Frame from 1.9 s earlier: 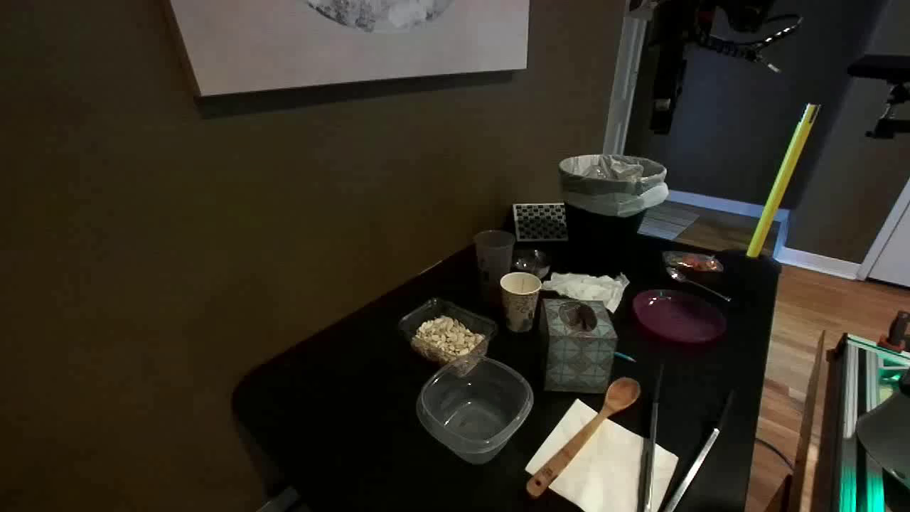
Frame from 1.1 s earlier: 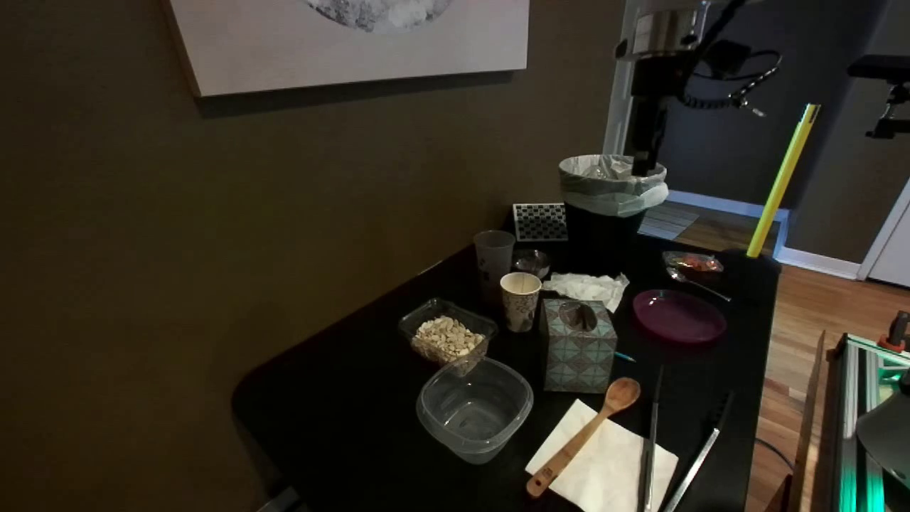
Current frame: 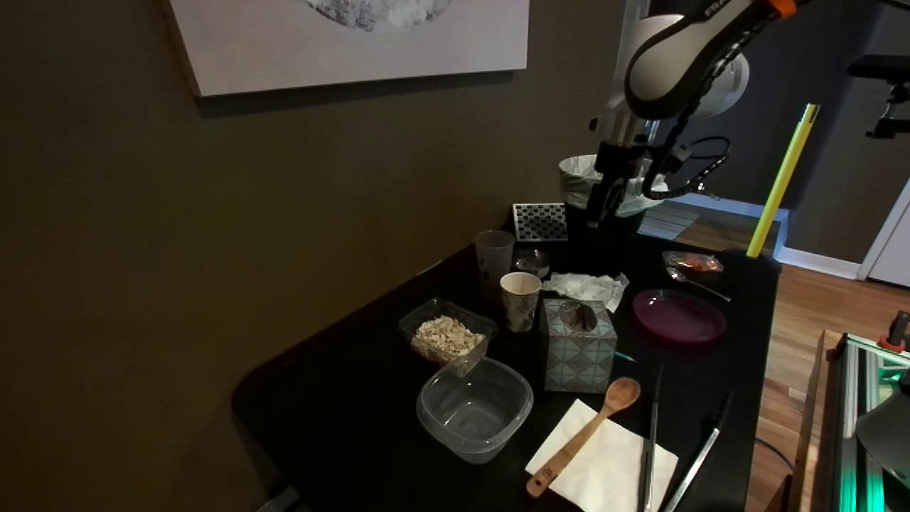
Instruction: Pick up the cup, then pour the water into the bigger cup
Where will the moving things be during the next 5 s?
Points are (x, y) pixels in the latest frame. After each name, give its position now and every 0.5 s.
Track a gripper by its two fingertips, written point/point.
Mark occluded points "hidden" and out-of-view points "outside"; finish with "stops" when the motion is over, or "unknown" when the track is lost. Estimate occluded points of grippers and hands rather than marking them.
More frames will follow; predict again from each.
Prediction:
gripper: (605, 225)/(592, 238) (579, 252)/(561, 264) (555, 260)/(537, 271) (544, 266)/(526, 277) (538, 266)/(520, 277) (538, 266)/(520, 277) (538, 266)/(520, 277) (538, 266)/(520, 277) (543, 269)/(526, 281) (541, 277)/(528, 286) (527, 285)/(525, 287)

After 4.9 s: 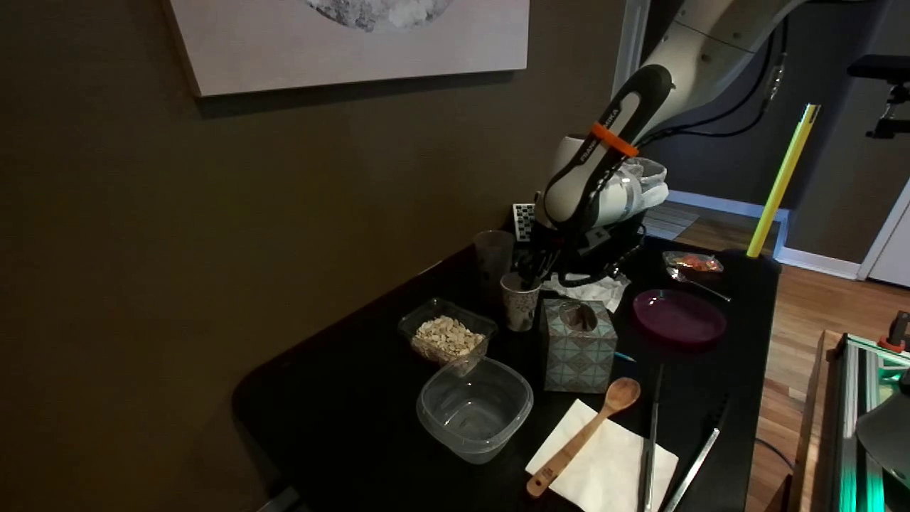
patterned paper cup: (520, 302) (519, 282) (527, 258) (533, 216) (524, 197) (514, 195) (510, 193) stops
gripper: (530, 286)/(525, 289) (524, 271)/(523, 272) (536, 248)/(535, 249) (543, 199)/(542, 200) (524, 178)/(524, 179) (511, 179)/(511, 181) (508, 178)/(508, 179) (505, 173)/(505, 174) stops

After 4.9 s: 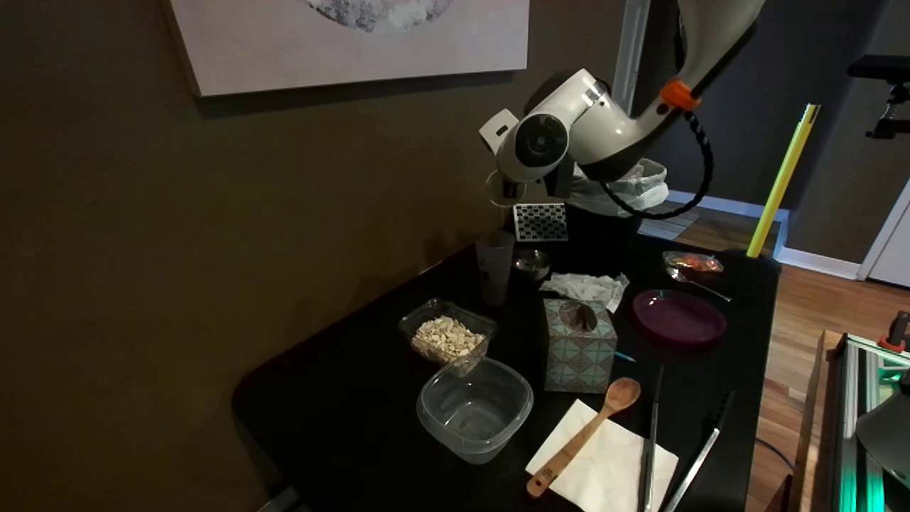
patterned paper cup: (508, 188) (508, 186) (508, 184) (508, 179) (507, 176) (506, 173) (504, 167) (503, 164) (503, 161) (506, 157) (510, 153)
gripper: (506, 170)/(506, 171) (506, 168)/(506, 170) (507, 166)/(506, 168) (507, 159)/(506, 160) (506, 156)/(506, 157) (504, 153)/(504, 154) (501, 146)/(501, 148) (499, 138)/(499, 140) (500, 135)/(499, 137) (497, 137)/(497, 138) (499, 124)/(499, 125)

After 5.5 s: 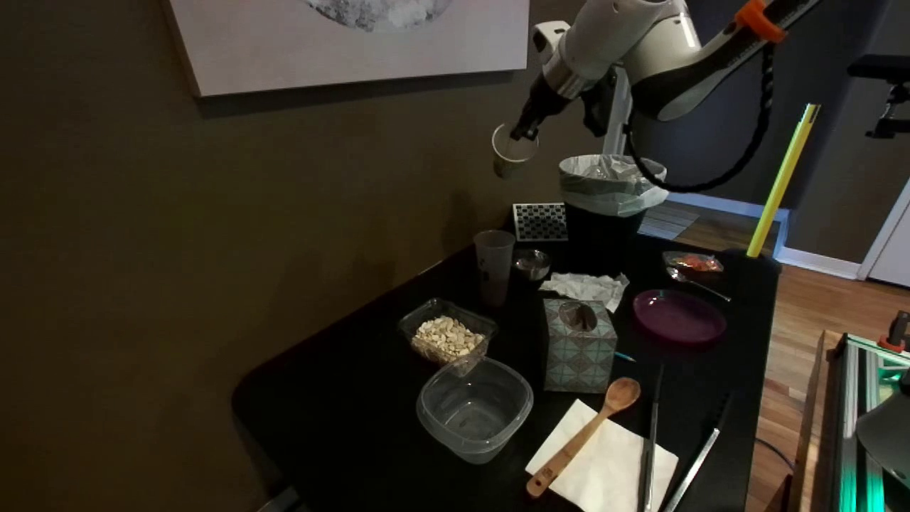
patterned paper cup: (513, 149) (522, 191) (531, 232) (541, 236) (541, 245) (539, 255) (538, 264) (537, 270) stops
gripper: (514, 135)/(513, 137) (525, 214)/(525, 215) (530, 246)/(529, 247) (546, 214)/(546, 215) (540, 229)/(540, 230) (539, 253)/(539, 254) stops

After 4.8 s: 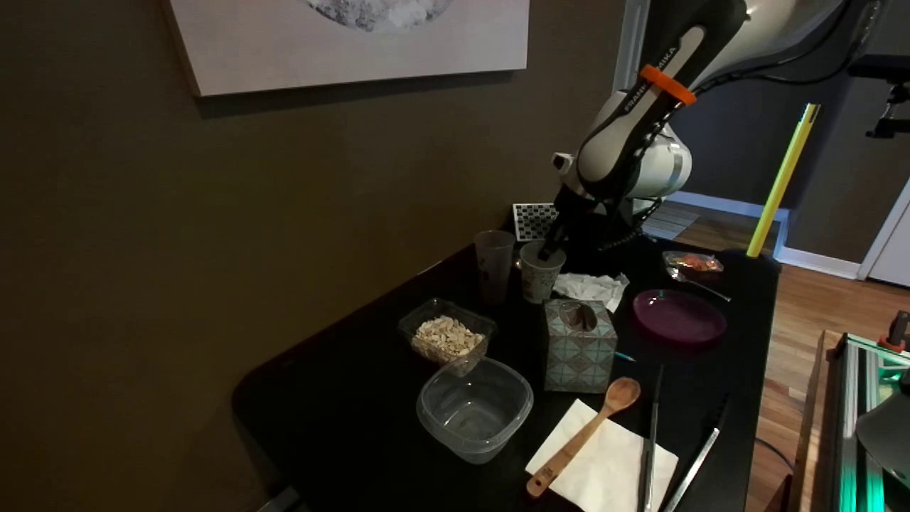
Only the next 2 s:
patterned paper cup: (540, 272) (535, 277) (535, 293) stops
gripper: (542, 258)/(542, 259) (539, 262)/(538, 263) (538, 280)/(538, 281) (542, 277)/(537, 286) (541, 236)/(534, 252)

